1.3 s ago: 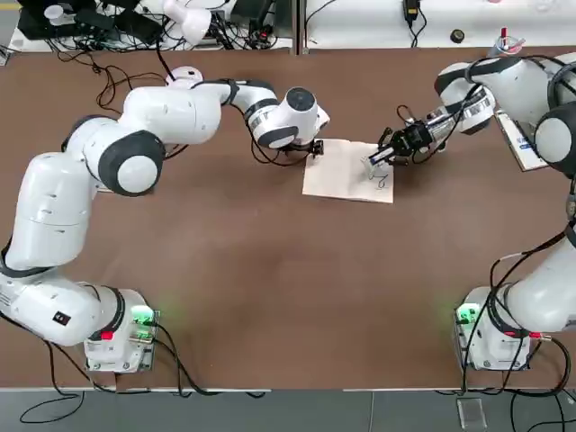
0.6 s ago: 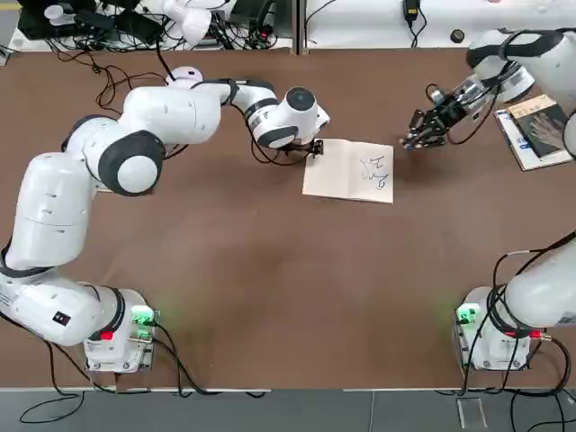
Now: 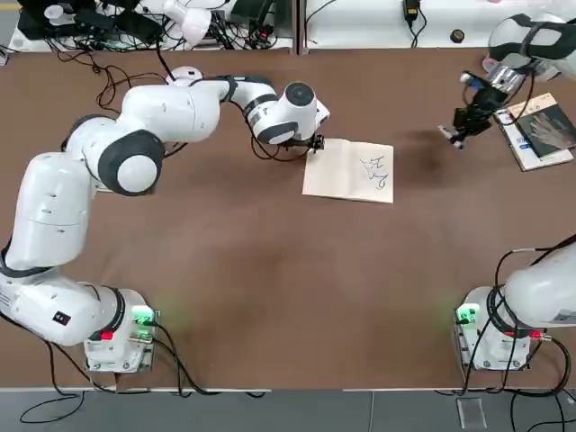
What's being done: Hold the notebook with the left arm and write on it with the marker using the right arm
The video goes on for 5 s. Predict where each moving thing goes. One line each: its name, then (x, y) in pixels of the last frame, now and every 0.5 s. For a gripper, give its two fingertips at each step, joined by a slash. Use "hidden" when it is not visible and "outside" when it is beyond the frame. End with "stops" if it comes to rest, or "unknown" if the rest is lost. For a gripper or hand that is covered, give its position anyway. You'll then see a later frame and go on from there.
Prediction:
white marker with blue cap: (451, 137) (469, 133) (472, 134) (473, 133) (473, 131) (470, 137) stops
left gripper: (311, 152)/(315, 153) (311, 143)/(317, 144) (292, 121)/(311, 121) (270, 96)/(301, 96) (246, 70)/(279, 70) (216, 54)/(250, 54) (191, 46)/(225, 45) (166, 39)/(202, 38) (131, 40)/(168, 38) (91, 40)/(129, 37) (60, 40)/(99, 36)
right gripper: (449, 137)/(454, 141) (469, 135)/(473, 139) (471, 136)/(476, 139) (473, 136)/(478, 139) (473, 134)/(478, 139) (472, 135)/(477, 139) (471, 136)/(481, 137) (470, 137)/(485, 136) (473, 111)/(492, 109) (466, 85)/(493, 84) (473, 57)/(510, 56)

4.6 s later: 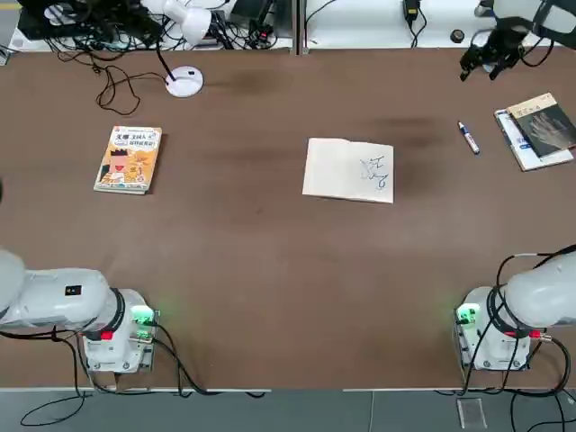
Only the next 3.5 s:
left gripper: (83, 40)/(121, 37) (54, 40)/(93, 36) (34, 40)/(74, 35) (28, 39)/(67, 34) (23, 39)/(62, 33) stops
right gripper: (463, 80)/(492, 79) (476, 51)/(514, 51) (488, 31)/(532, 31) (499, 24)/(543, 24) (506, 18)/(552, 19) stops

